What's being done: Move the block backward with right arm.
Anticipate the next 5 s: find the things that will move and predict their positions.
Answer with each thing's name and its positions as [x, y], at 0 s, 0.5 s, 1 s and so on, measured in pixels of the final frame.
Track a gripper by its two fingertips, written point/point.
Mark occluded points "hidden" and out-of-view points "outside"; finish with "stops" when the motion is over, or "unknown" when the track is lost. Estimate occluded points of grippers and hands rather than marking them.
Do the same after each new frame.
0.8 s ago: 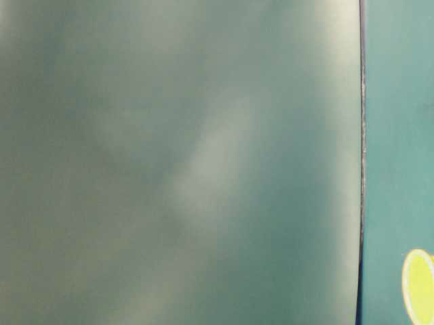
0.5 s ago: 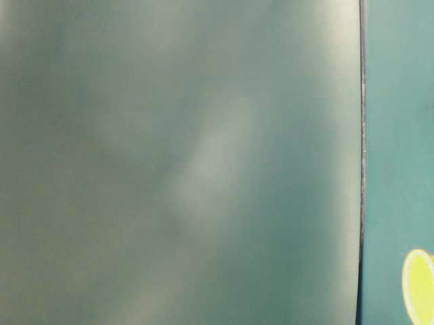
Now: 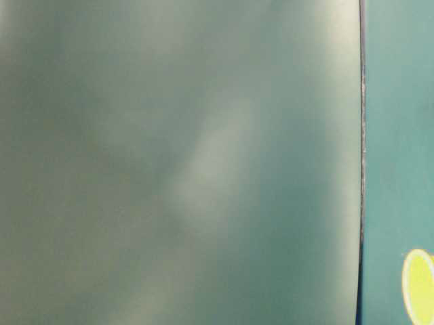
orange block: hidden hidden hidden hidden hidden hidden [345, 105] [324, 106] [303, 107] [291, 111] [285, 113]
black robot gripper: outside [290, 53]/[285, 63] [407, 78]/[389, 84] [433, 90]/[430, 96] [413, 98]/[411, 102] [387, 106]/[382, 107] [361, 114]/[353, 112] [335, 115]/[331, 112] [310, 116]/[310, 112] [298, 121]/[296, 111] [291, 123]/[289, 112]

